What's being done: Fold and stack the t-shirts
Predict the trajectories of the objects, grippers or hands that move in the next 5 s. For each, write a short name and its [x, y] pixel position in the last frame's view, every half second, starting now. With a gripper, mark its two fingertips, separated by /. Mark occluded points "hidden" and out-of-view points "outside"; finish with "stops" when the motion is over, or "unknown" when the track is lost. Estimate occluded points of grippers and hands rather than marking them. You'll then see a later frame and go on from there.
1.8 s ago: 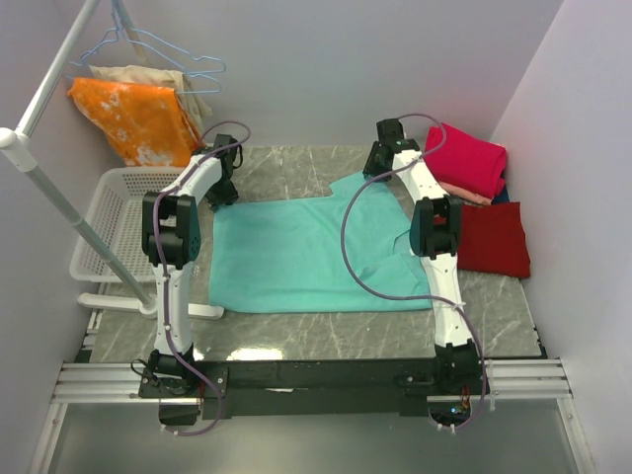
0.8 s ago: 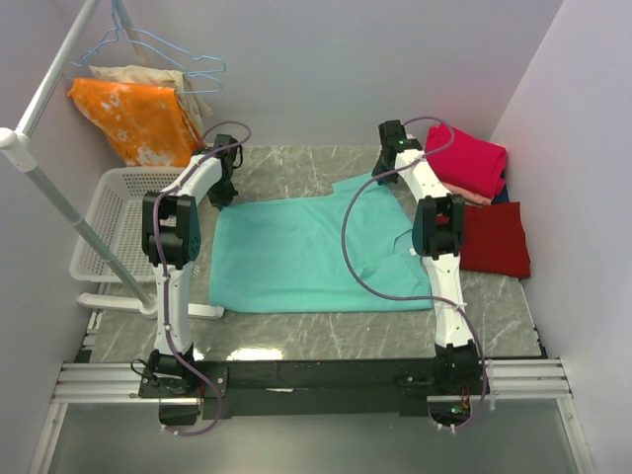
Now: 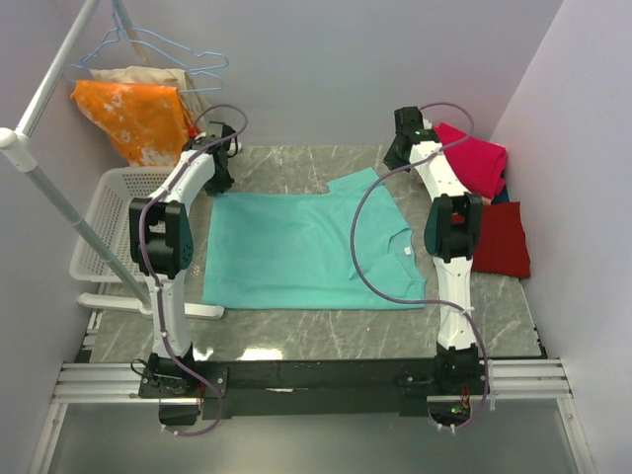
teal t-shirt: [315, 247] [315, 249] [315, 249] [315, 249] [318, 251] [332, 261] stops
robot's left gripper: [215, 195]/[220, 193] [200, 199]/[224, 192] [207, 202]/[237, 194] [214, 223]/[244, 215] [216, 217]/[246, 209] [227, 213]/[255, 206] [228, 208]/[254, 202] [204, 207]/[230, 201] [227, 191]/[250, 183] [242, 209]/[255, 205] [247, 208]/[247, 208]
robot's right gripper: [391, 169]/[391, 169] [383, 176]/[391, 180] [366, 211]/[380, 213] [368, 244]/[382, 245] [380, 264]/[393, 265] [398, 284]/[412, 284] [410, 294]/[424, 293] [419, 293]/[433, 293] [419, 276]/[433, 277] [418, 252]/[431, 254] [417, 242]/[429, 244]

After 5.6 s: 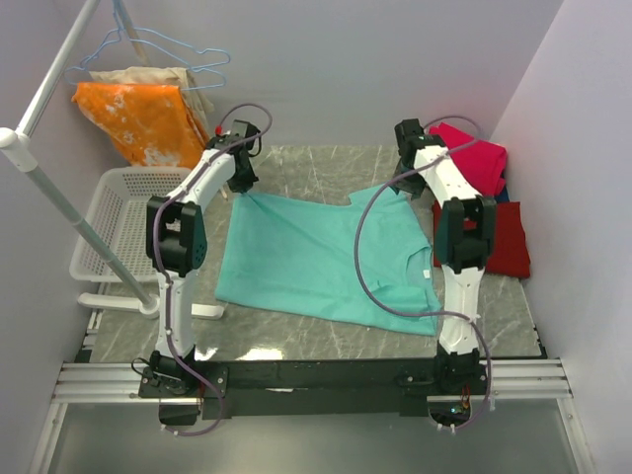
robot's left gripper: [244, 192]/[244, 192] [247, 203]/[247, 203] [248, 204]/[248, 204] [248, 204]/[248, 204] [247, 203]/[247, 203] [246, 203]/[246, 203] [246, 201]/[246, 201] [246, 201]/[246, 201] [246, 200]/[246, 200] [242, 199]/[242, 199] [241, 197]/[241, 197]
robot's right gripper: [400, 194]/[412, 199] [389, 186]/[402, 191] [388, 185]/[401, 191] [395, 191]/[396, 191] [391, 187]/[400, 191] [393, 182]/[401, 187] [396, 187]/[404, 190] [390, 188]/[401, 192] [391, 192]/[391, 192] [401, 190]/[401, 190] [416, 162]/[416, 162]

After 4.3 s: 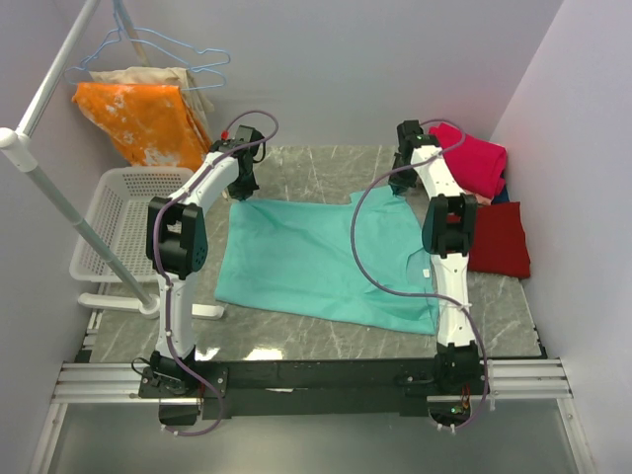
teal t-shirt: [330, 260] [336, 246] [330, 254] [328, 264] [329, 271] [330, 273] [330, 273] [330, 272] [330, 260] [325, 252] [325, 252]
robot's left gripper: [243, 199]/[243, 199] [242, 198]/[242, 198] [236, 196]/[236, 196] [232, 217]/[232, 217] [233, 237]/[236, 236] [225, 246]/[239, 242] [227, 234]/[240, 230] [229, 243]/[242, 240] [235, 224]/[247, 221] [228, 216]/[240, 213] [223, 221]/[235, 218]
robot's right gripper: [396, 194]/[396, 194] [413, 163]/[413, 163] [416, 195]/[416, 195] [421, 229]/[421, 229] [419, 262]/[419, 262] [414, 263]/[419, 266] [388, 239]/[393, 241] [380, 238]/[384, 239] [373, 223]/[377, 224] [381, 213]/[385, 214] [384, 216]/[388, 217]

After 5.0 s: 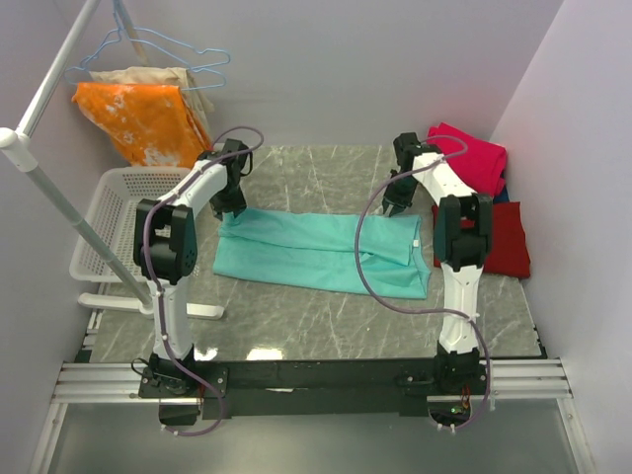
robot's left gripper: [223, 219]/[235, 216] [236, 219]/[246, 216] [250, 224]/[260, 222] [222, 230]/[233, 228] [212, 225]/[222, 222] [255, 220]/[264, 218] [251, 236]/[260, 235] stops
robot's right gripper: [384, 214]/[388, 216] [368, 238]/[372, 239] [369, 242]/[374, 243] [383, 243]/[387, 244] [391, 240]/[396, 241] [391, 222]/[398, 224] [391, 239]/[397, 241] [377, 243]/[383, 244] [373, 250]/[379, 250] [365, 266]/[371, 266] [362, 241]/[369, 242]

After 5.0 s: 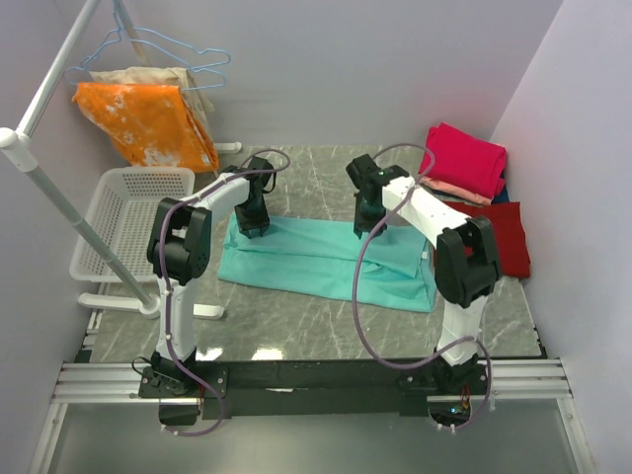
teal t-shirt: [329, 261] [329, 261] [329, 261] [329, 261] [329, 265] [327, 267] [328, 257] [329, 248] stops
robot's right gripper: [361, 238]/[369, 238] [362, 245]/[369, 245] [365, 249]/[365, 249] [367, 245]/[367, 245] [359, 283]/[360, 283] [359, 264]/[366, 265] [391, 252]/[396, 253] [399, 229]/[402, 230] [404, 214]/[407, 215] [404, 203]/[409, 205] [400, 232]/[407, 233]

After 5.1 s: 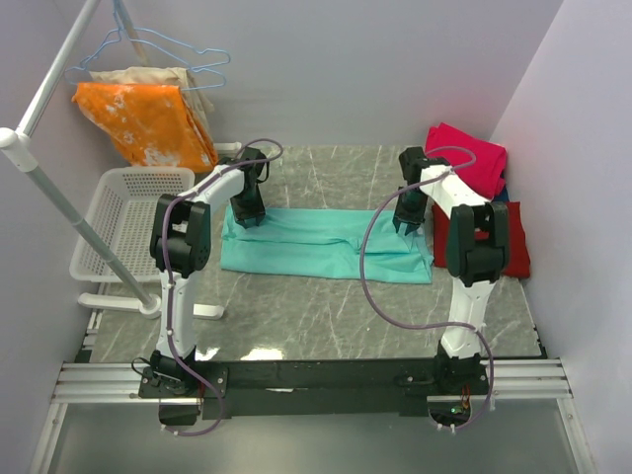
robot's right gripper: [398, 232]/[405, 234] [399, 237]/[400, 237] [399, 235]/[399, 235] [395, 247]/[395, 247] [398, 270]/[402, 271] [382, 245]/[383, 245] [397, 219]/[400, 220] [413, 230]/[416, 231] [422, 231]/[426, 234] [421, 229]/[422, 230] [420, 228]/[420, 228]

